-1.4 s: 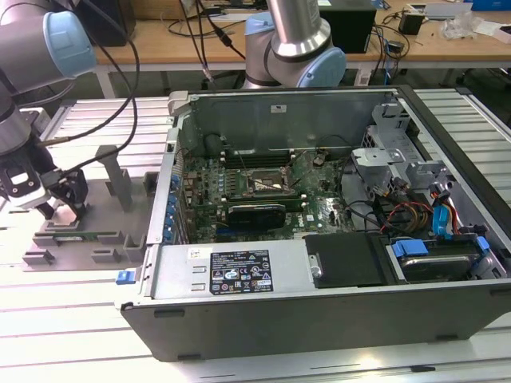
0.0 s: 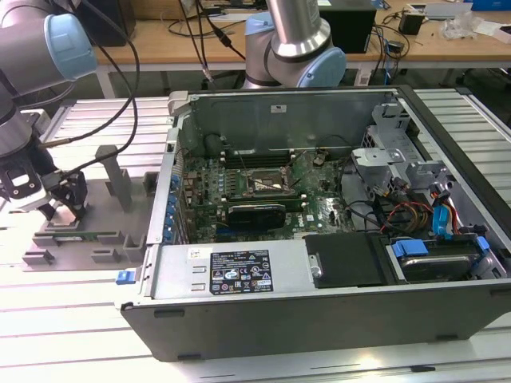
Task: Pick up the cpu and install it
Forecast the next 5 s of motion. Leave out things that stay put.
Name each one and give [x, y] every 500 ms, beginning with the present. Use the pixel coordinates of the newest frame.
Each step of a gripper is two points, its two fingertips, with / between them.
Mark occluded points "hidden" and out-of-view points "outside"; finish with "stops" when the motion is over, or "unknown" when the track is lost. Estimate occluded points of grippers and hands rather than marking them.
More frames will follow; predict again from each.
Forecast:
square silver CPU: [63, 215] [59, 210] [55, 204] [51, 199] [47, 194] [42, 188] [37, 180] [32, 172] [26, 164] [16, 150] [8, 138]
gripper: [82, 218]/[58, 220] [79, 214]/[54, 216] [76, 208]/[50, 210] [72, 203]/[46, 205] [68, 197]/[42, 199] [65, 192]/[38, 194] [62, 187]/[34, 189] [58, 182]/[31, 184] [50, 170]/[21, 172] [38, 151]/[8, 154] [34, 144]/[2, 146]

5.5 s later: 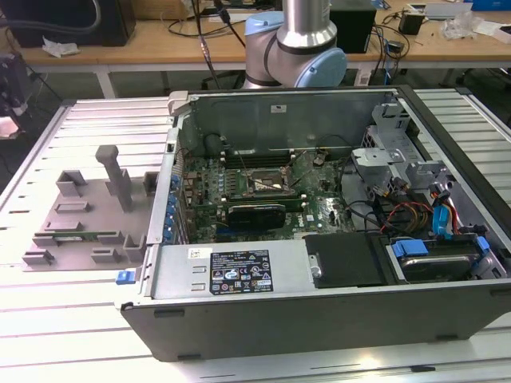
square silver CPU: [2, 128] [1, 120] [0, 113] [0, 112] [4, 111] [13, 111] [23, 110] [41, 109] [63, 108] [81, 108] [99, 107]
gripper: [27, 134]/outside [21, 125]/outside [17, 118]/outside [19, 118]/outside [26, 118]/outside [36, 118]/[3, 120] [52, 117]/[18, 119] [71, 116]/[38, 119] [88, 115]/[54, 118] [107, 115]/[74, 117] [125, 114]/[92, 116]

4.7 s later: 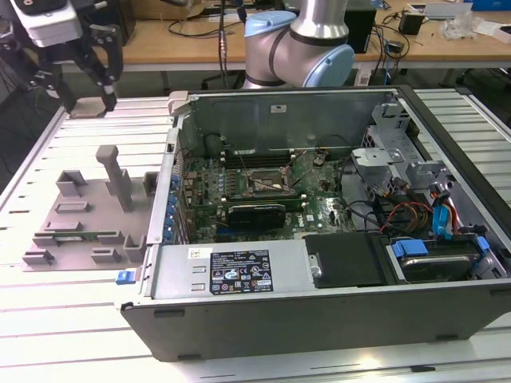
square silver CPU: [88, 108] [107, 107] [125, 106] [144, 105] [160, 104] [178, 103] [199, 103] [219, 102] [239, 101] [248, 103] [253, 106]
gripper: [116, 114]/[83, 117] [131, 114]/[98, 116] [146, 113]/[113, 115] [168, 112]/[136, 114] [183, 112]/[150, 114] [200, 111]/[168, 113] [219, 110]/[187, 112] [240, 109]/[208, 111] [259, 109]/[227, 111] [265, 108]/[233, 110] [270, 113]/[238, 114]

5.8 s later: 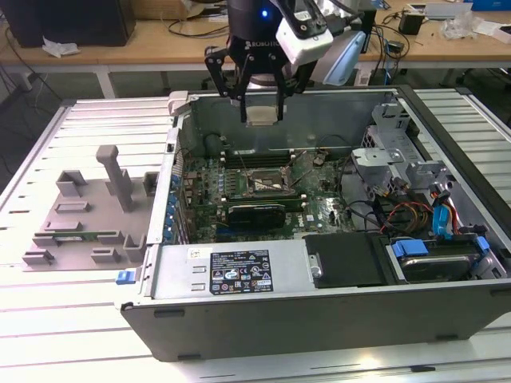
square silver CPU: [261, 116] [266, 121] [271, 126] [273, 131] [273, 136] [272, 140] [271, 144] [270, 148] [269, 152] [268, 156] [267, 160]
gripper: [278, 122]/[247, 124] [282, 127]/[252, 128] [286, 132]/[256, 133] [288, 138]/[259, 139] [287, 142]/[259, 143] [286, 145]/[258, 146] [285, 150]/[258, 151] [284, 155]/[258, 156] [283, 157]/[258, 158] [282, 158]/[257, 159] [281, 163]/[256, 164]

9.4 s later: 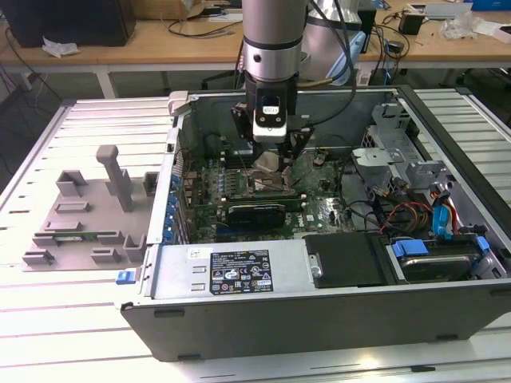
gripper: [282, 171]/[260, 162] [281, 172]/[262, 161] [281, 174]/[263, 161] [279, 176]/[265, 161] [278, 177]/[266, 162] [277, 179]/[268, 163] [276, 180]/[269, 163] [275, 180]/[270, 164] [273, 177]/[269, 160] [273, 178]/[269, 162] [273, 182]/[269, 167]

